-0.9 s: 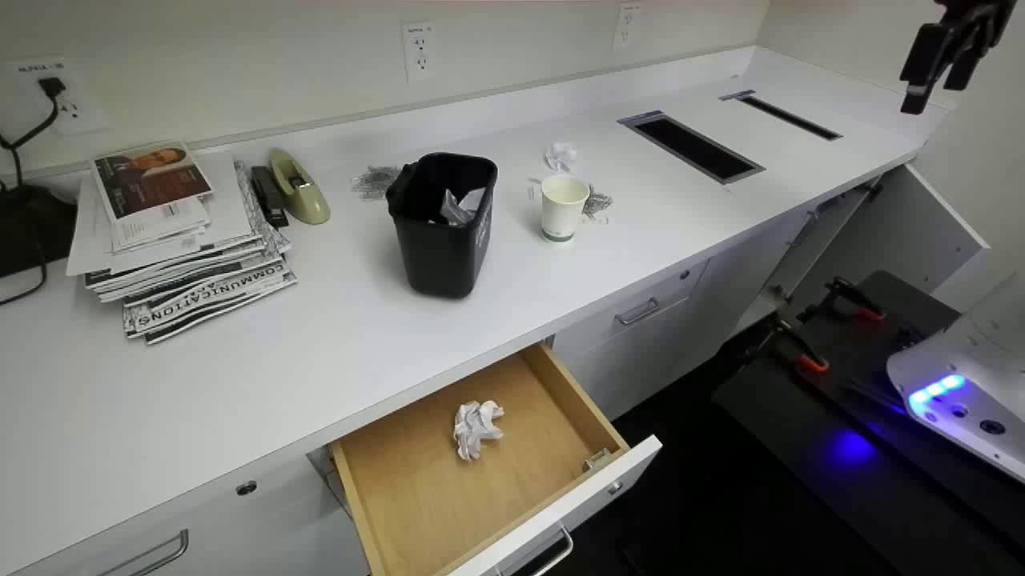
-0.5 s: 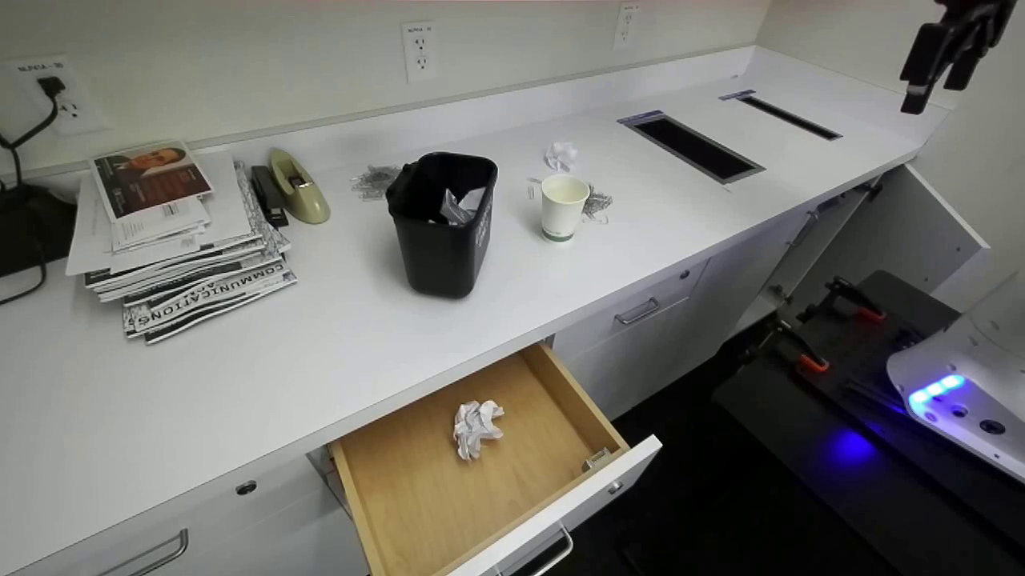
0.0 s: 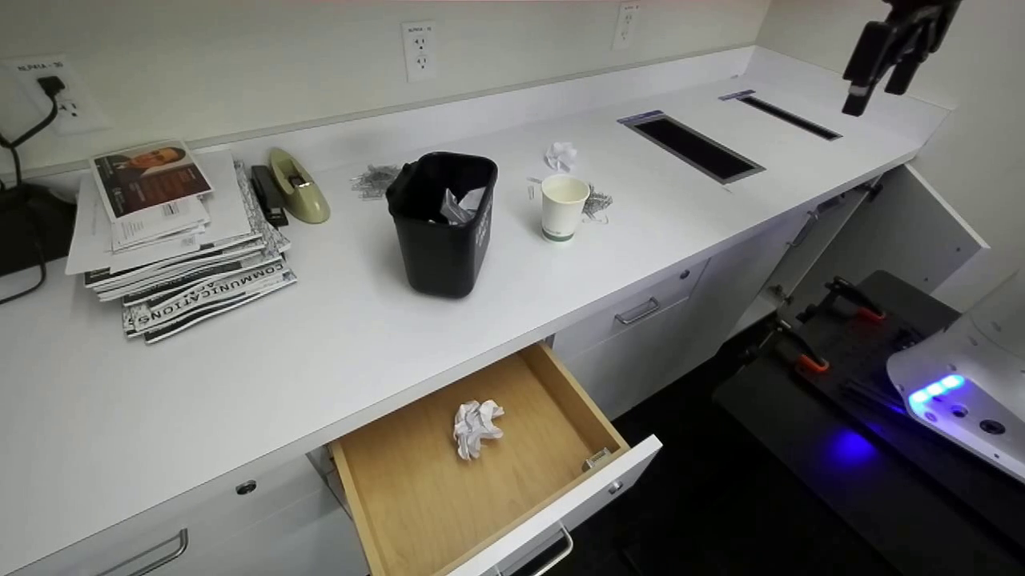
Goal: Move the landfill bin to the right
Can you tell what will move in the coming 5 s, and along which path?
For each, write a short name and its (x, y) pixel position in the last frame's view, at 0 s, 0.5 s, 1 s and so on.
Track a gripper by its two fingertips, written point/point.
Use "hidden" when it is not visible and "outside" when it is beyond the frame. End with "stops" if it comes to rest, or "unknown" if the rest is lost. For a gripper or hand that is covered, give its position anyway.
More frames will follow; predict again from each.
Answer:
black landfill bin: (444, 222) (444, 222) (444, 222) (444, 222) (444, 222) (444, 222) (445, 224) (451, 221) (472, 188) (530, 108) (633, 55)
gripper: (887, 93)/(851, 113) (757, 91)/(709, 99) (626, 103)/(572, 98) (547, 141)/(489, 137) (512, 170)/(455, 168) (511, 181)/(458, 181) (497, 183)/(475, 183) (490, 186)/(485, 186) (508, 149)/(502, 149) (574, 57)/(568, 56) (689, 1)/outside

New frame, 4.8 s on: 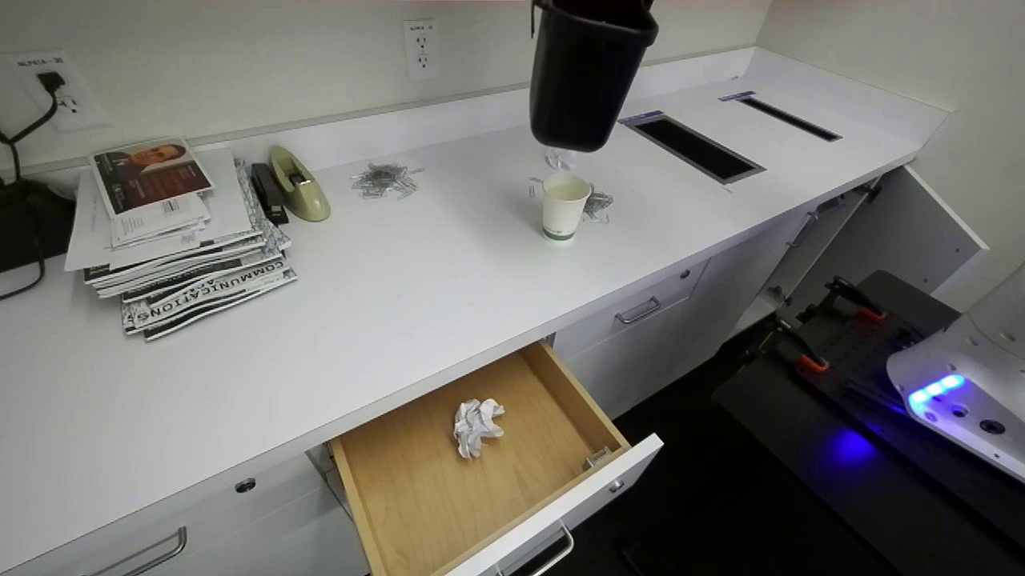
black landfill bin: (588, 62) (702, 44) (774, 54) (838, 66) (822, 69) (813, 81) (804, 93) (798, 99) (792, 105) (787, 110) (786, 110)
gripper: (640, 13)/(634, 12) (760, 4)/(754, 2) (866, 33)/(860, 31) (908, 47)/(904, 45) (877, 51)/(874, 49) (858, 61)/(855, 59) (847, 77)/(845, 75) (831, 88)/(829, 86) (824, 96)/(822, 94) (835, 94)/(819, 80) (867, 59)/(839, 35)

